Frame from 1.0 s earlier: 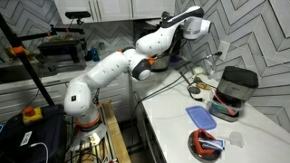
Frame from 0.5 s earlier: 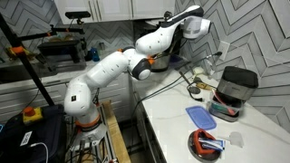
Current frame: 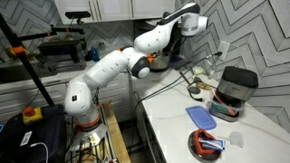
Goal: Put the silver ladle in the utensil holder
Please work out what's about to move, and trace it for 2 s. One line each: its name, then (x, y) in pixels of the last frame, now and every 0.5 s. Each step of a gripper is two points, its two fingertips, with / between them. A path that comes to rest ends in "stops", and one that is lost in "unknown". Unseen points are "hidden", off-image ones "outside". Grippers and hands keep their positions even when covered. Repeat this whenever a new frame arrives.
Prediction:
gripper: (163, 24)/(157, 24) (164, 26)/(158, 27) (164, 30)/(157, 30) (163, 37)/(157, 35) (168, 39)/(160, 37)

